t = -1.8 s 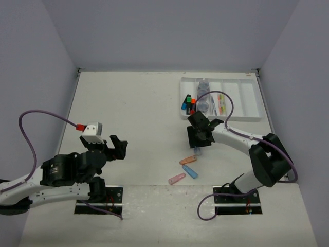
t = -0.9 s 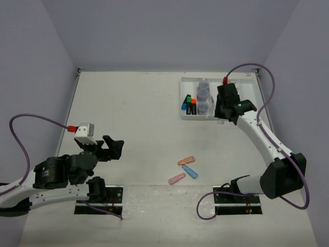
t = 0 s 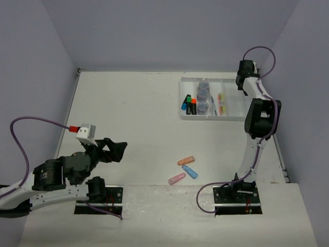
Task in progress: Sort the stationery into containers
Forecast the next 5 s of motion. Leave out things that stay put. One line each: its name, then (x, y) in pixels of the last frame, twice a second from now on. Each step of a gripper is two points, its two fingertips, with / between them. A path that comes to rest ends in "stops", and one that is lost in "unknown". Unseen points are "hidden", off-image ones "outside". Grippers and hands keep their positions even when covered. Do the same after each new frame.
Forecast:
orange translucent correction tape: (186, 161) (186, 161) (186, 161) (186, 161) (186, 161) (186, 160) (185, 159) (182, 154) hidden (232, 94) hidden
robot's left gripper: (109, 140)/(126, 142) (109, 140)/(126, 143) (117, 141)/(137, 144) (134, 146)/(154, 148) (122, 139)/(142, 141) (119, 142)/(138, 144) (117, 142)/(136, 145) (116, 142)/(135, 145) (116, 143)/(135, 146) (125, 145)/(144, 150) (150, 151)/(167, 161)
robot's right gripper: (256, 95)/(261, 94) (247, 94)/(264, 91) (194, 104)/(213, 101) (193, 146)/(207, 141) (190, 163)/(199, 154) (189, 162)/(196, 153) (186, 161)/(192, 152) (182, 156)/(183, 153) (190, 126)/(193, 124) (232, 92)/(236, 92) (226, 91)/(240, 91)

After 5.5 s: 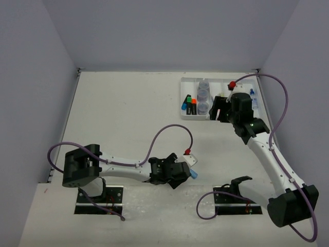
pink translucent correction tape: hidden hidden (168, 152) (170, 142) (174, 141) (184, 125) hidden (228, 98) hidden (228, 98) (228, 98)
robot's left gripper: (169, 168)/(177, 179) (175, 174)/(177, 176) (165, 158)/(168, 160) (168, 139)/(170, 140) (173, 142)/(175, 143) (163, 138)/(178, 144) (142, 141)/(158, 147) (135, 146)/(151, 154) (141, 148)/(160, 149) (181, 166)/(198, 163) (185, 170)/(191, 168)
robot's right gripper: (210, 111)/(224, 112) (209, 114)/(223, 115) (189, 136)/(196, 130) (176, 166)/(174, 151) (167, 151)/(167, 146) (170, 137)/(172, 134) (229, 91)/(233, 92) (230, 99)/(239, 99) (210, 103)/(229, 105) (226, 112)/(245, 119) (227, 114)/(245, 121)

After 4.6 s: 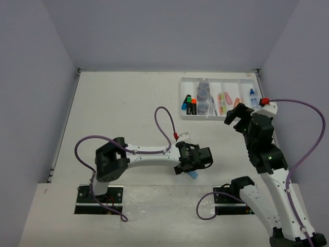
blue translucent correction tape: (190, 171) (187, 169) (172, 155) (166, 147) (168, 145) hidden hidden (234, 101) stops
robot's left gripper: (181, 169)/(197, 164) (187, 169)/(188, 169) (168, 158)/(170, 157) (164, 143)/(165, 143) (165, 141)/(167, 141) (141, 135)/(158, 130) (113, 132)/(130, 134) (99, 134)/(116, 135) (107, 132)/(128, 133) (117, 121)/(137, 118) (89, 108)/(108, 101)
robot's right gripper: (229, 111)/(247, 119) (225, 114)/(243, 121) (190, 138)/(199, 133) (170, 158)/(173, 149) (165, 145)/(166, 145) (191, 127)/(192, 126) (234, 95)/(235, 95) (232, 92)/(242, 93) (224, 93)/(243, 97) (232, 120)/(252, 123) (234, 122)/(254, 126)

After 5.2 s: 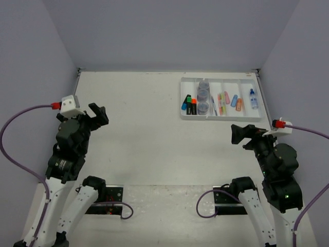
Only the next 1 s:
robot's left gripper: (83, 113)/(104, 107) (90, 122)/(110, 118) (89, 122)/(109, 118)

